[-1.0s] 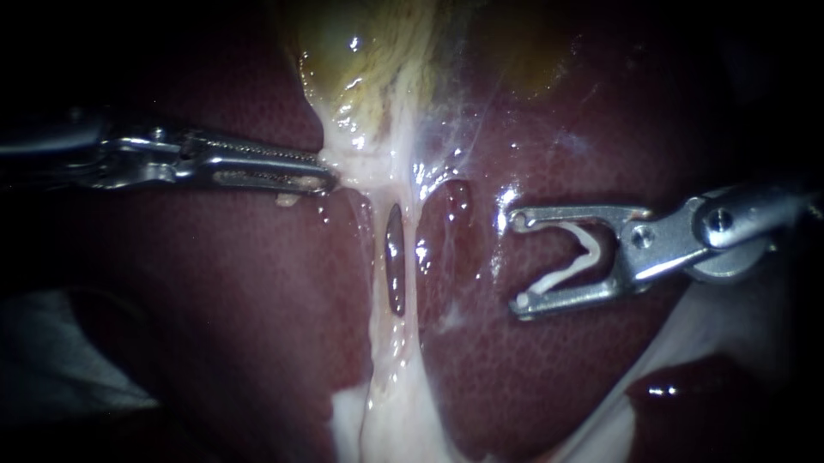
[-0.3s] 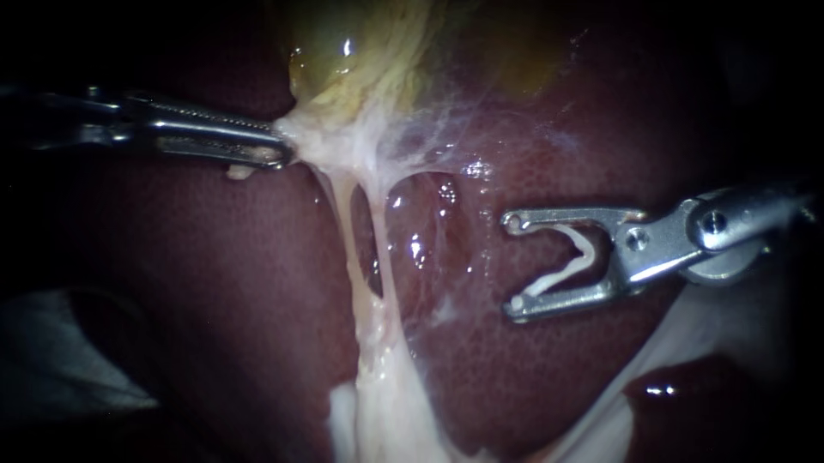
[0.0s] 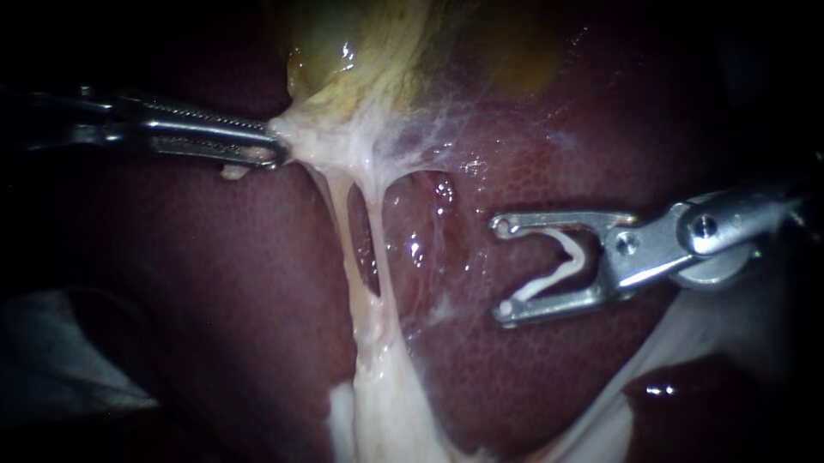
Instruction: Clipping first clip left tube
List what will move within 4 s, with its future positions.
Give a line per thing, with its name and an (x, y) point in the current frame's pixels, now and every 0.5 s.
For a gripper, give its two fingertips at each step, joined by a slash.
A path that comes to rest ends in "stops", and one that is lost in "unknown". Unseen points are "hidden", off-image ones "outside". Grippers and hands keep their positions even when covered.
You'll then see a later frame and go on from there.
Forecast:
white surgical clip: (545, 266) (433, 296) (404, 292) (387, 299) (371, 306) (356, 314) (345, 325) (337, 333) (339, 328)
beige tissue tube: (350, 248) (352, 252) (353, 253) (352, 254) (351, 255) (349, 258) (345, 262) stops
left gripper: (286, 134)/(282, 157) (291, 140)/(287, 163) (294, 143)/(290, 166) (295, 144)/(290, 167) stops
right gripper: (493, 225)/(496, 316) (389, 257)/(384, 341) (367, 258)/(359, 333) (346, 268)/(344, 342) (325, 277)/(330, 350) (309, 293)/(316, 355) (300, 317)/(304, 353) (291, 335)/(294, 351) (288, 329)/(291, 345)

